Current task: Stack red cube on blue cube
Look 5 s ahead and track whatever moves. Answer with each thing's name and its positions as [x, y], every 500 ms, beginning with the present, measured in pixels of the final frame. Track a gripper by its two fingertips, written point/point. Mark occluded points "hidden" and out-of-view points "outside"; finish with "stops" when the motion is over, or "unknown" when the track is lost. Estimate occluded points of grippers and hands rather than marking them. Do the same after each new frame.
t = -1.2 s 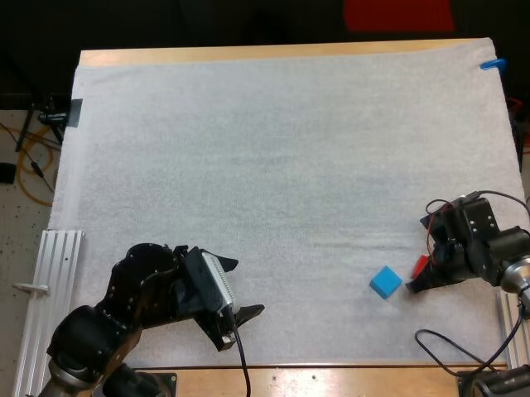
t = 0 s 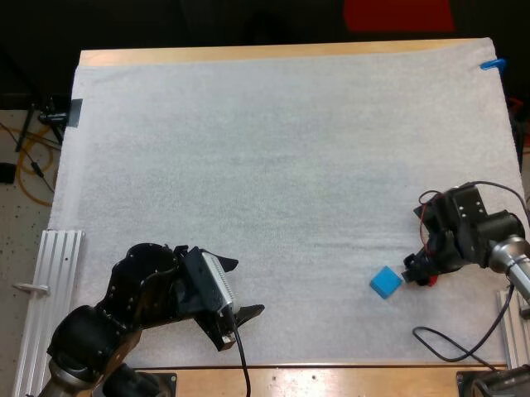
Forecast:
red cube: [425, 271] [424, 264] [422, 256] [416, 254] [391, 270] stops
robot's left gripper: [236, 267]/[262, 305] [236, 267]/[262, 305] [236, 267]/[262, 305] [236, 267]/[262, 305] [236, 267]/[262, 305] [236, 267]/[262, 305] [236, 267]/[262, 305] [236, 267]/[262, 305] [213, 233]/[248, 261] [138, 178]/[184, 192] [115, 218]/[168, 238]
robot's right gripper: [416, 272]/[443, 240] [418, 272]/[436, 252] [420, 259]/[439, 239] [399, 255]/[418, 233] [379, 272]/[397, 249] [375, 270]/[393, 248] [374, 276]/[392, 254] [371, 277]/[395, 247] [365, 234]/[394, 203] [441, 176]/[484, 158] [498, 194]/outside

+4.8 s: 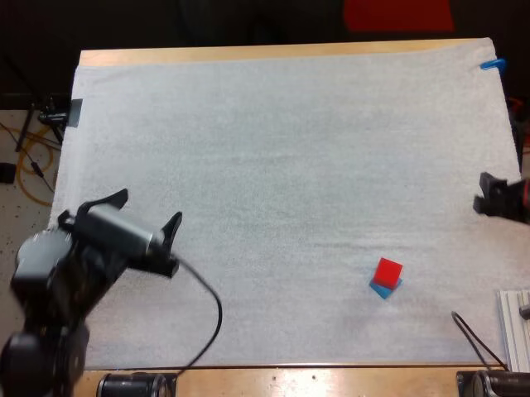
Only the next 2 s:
robot's left gripper: [129, 194]/[178, 210] [106, 266]/[161, 288] [112, 298]/[164, 315] [114, 286]/[164, 293] [119, 282]/[167, 289]
robot's right gripper: [485, 180]/outside [506, 245]/outside [498, 280]/outside [482, 278]/outside [475, 284]/[528, 269]

